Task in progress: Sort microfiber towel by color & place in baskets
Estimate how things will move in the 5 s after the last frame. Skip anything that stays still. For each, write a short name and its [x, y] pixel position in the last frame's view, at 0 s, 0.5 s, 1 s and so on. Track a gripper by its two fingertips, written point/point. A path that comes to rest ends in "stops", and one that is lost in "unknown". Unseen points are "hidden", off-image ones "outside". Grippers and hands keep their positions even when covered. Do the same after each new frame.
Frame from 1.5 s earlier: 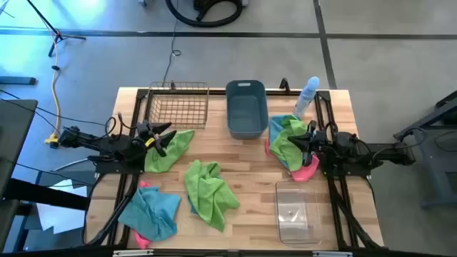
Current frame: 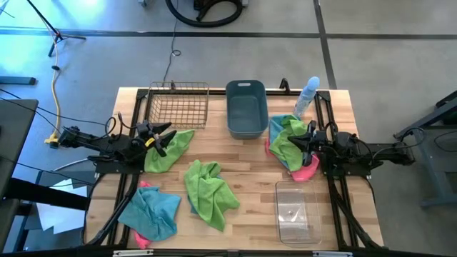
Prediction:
robot's left gripper: [172, 124]/[176, 131] [172, 124]/[176, 131] [172, 124]/[176, 131] [172, 124]/[176, 131] [173, 125]/[176, 132] [174, 126]/[175, 130] [171, 120]/[171, 123] [177, 139]/[177, 140] [166, 151]/[171, 159] stops

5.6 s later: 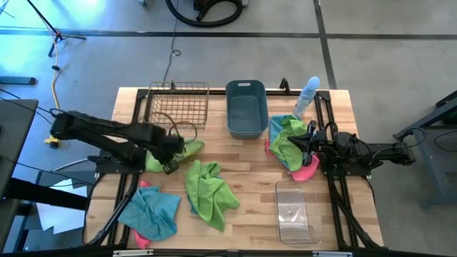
green microfiber towel: [172, 154] [194, 130] [189, 91] [182, 92] [176, 97] [172, 106] stops
robot's left gripper: [169, 159]/[169, 159] [181, 132]/[181, 132] [177, 89]/[177, 89] [175, 94]/[175, 94] [168, 98]/[169, 98] [163, 98]/[171, 100] [170, 97]/[179, 100] [196, 131]/[197, 141] [206, 175]/[203, 189] [210, 183]/[208, 195] [208, 184]/[207, 192]

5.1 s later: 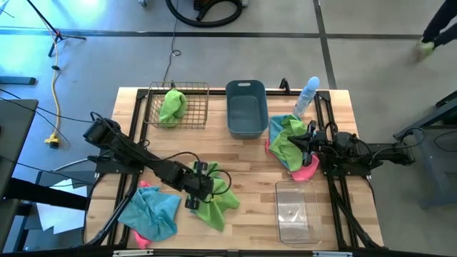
green microfiber towel: [210, 193] [213, 191] [204, 159] [195, 127] [186, 96] [181, 104] [182, 108] stops
robot's left gripper: [207, 186]/[206, 189] [209, 181]/[208, 181] [192, 117]/[192, 117] [165, 82]/[165, 82] [175, 92]/[175, 92] [171, 106]/[171, 106] [168, 108]/[168, 108] [171, 105]/[173, 106] [173, 89]/[182, 92] [192, 117]/[197, 122] [202, 144]/[202, 152]

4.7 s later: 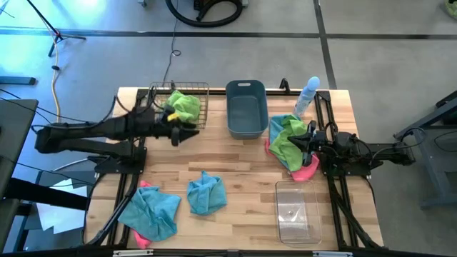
robot's left gripper: [197, 128]/[199, 133] [203, 148]/[201, 159] [202, 135]/[203, 144] [200, 129]/[203, 140] [188, 118]/[191, 129] [183, 114]/[185, 126] [182, 113]/[185, 126] [182, 113]/[185, 126] [182, 113]/[184, 126] [186, 111]/[189, 124] [194, 118]/[195, 132]
robot's right gripper: [287, 138]/[288, 138] [288, 137]/[288, 137] [288, 136]/[288, 136] [313, 117]/[313, 117] [293, 123]/[294, 122] [287, 140]/[294, 139] [295, 131]/[303, 128] [293, 131]/[302, 128] [297, 127]/[298, 126] [297, 120]/[297, 120] [298, 129]/[307, 126]

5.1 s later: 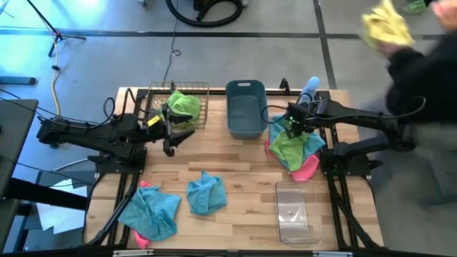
green microfiber towel: [289, 142] [289, 142] [288, 142] [276, 136] [257, 142] [234, 155] [226, 158] [224, 153] [189, 127] [172, 98] [169, 86]
robot's left gripper: [193, 117]/[195, 131] [193, 117]/[194, 130] [192, 114]/[194, 128] [199, 117]/[201, 130] [220, 126]/[222, 141] [230, 141]/[227, 155] [234, 145]/[230, 159] [229, 148]/[229, 149] [193, 118]/[193, 118] [167, 80]/[167, 80] [166, 63]/[166, 63]
robot's right gripper: [296, 130]/[307, 126] [291, 128]/[302, 123] [297, 128]/[298, 128] [283, 118]/[283, 118] [242, 138]/[242, 138] [232, 145]/[232, 145] [230, 142]/[230, 142] [230, 140]/[230, 137] [243, 122]/[244, 111] [242, 106]/[247, 97] [243, 103]/[248, 93]

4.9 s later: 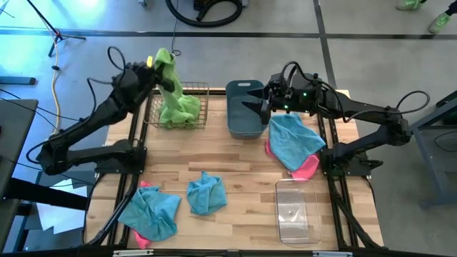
green microfiber towel: [169, 84] [170, 94] [171, 103] [173, 110] stops
blue microfiber towel: [206, 194] [206, 194] [206, 194] [206, 194] [206, 194] [206, 194] [206, 194] [206, 194] [206, 194] [207, 192] [210, 182]
robot's left gripper: [164, 62]/[164, 62] [169, 81]/[169, 81] [176, 103]/[176, 103] [176, 114]/[176, 114] [176, 105]/[182, 107] [171, 95]/[182, 99] [181, 104]/[191, 111] [193, 165]/[193, 181] [204, 183]/[203, 198] [206, 186]/[205, 200] [208, 190]/[208, 191]
robot's right gripper: [243, 103]/[248, 93] [244, 104]/[248, 95] [244, 106]/[249, 98] [246, 106]/[252, 98] [247, 108]/[253, 100] [247, 107]/[254, 99] [247, 106]/[254, 98] [249, 116]/[254, 106] [249, 126]/[252, 117] stops

